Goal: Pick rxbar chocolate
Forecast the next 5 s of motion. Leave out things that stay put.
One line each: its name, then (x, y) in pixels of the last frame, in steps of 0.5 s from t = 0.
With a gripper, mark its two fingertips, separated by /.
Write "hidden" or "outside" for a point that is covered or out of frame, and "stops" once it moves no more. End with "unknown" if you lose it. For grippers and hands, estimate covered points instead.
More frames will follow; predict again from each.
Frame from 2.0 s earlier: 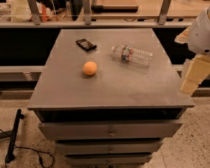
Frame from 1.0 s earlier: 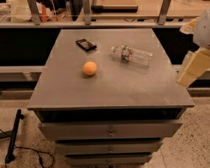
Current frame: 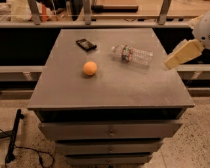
robot gripper: (163, 67)/(188, 23) (153, 68)/(175, 29) (143, 66)/(161, 28) (126, 60)/(146, 24) (123, 59)/(145, 25) (113, 57)/(133, 29) (109, 52)/(119, 37) (111, 48)/(113, 44) (111, 50)/(112, 48) (110, 53)/(111, 50) (110, 55)/(112, 52)

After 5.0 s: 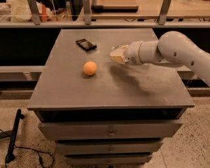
clear plastic water bottle: (133, 55) (134, 53) (134, 52) (135, 51) (136, 49) (136, 48) (136, 48) (134, 52) (132, 56) (132, 56) (133, 54)
robot gripper: (110, 55)/(112, 52) (111, 54)/(112, 52) (109, 51)/(111, 48) (109, 48)/(110, 45) (109, 46)/(111, 44) (110, 45)/(112, 43) (106, 44)/(108, 42) (100, 45)/(101, 42) (94, 48)/(100, 41) (89, 51)/(102, 37) (86, 55)/(111, 31)

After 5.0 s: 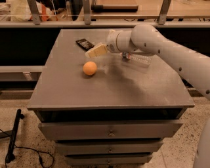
robot gripper: (86, 55)/(111, 31) (84, 55)/(108, 32) (82, 55)/(106, 33) (80, 54)/(103, 35) (80, 53)/(99, 37) (81, 51)/(95, 39) (84, 48)/(90, 43) (82, 49)/(91, 42) (79, 54)/(94, 41) (81, 53)/(94, 41) (84, 49)/(89, 44)

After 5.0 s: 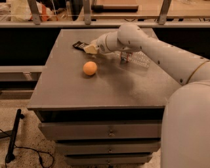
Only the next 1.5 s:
black rxbar chocolate bar: (83, 47) (83, 46) (80, 42) (77, 38)
clear plastic water bottle: (131, 57) (132, 55) (134, 53) (135, 52)
robot gripper: (84, 49)/(89, 44) (84, 48)/(89, 43) (82, 44)/(87, 39) (80, 41)/(86, 35)

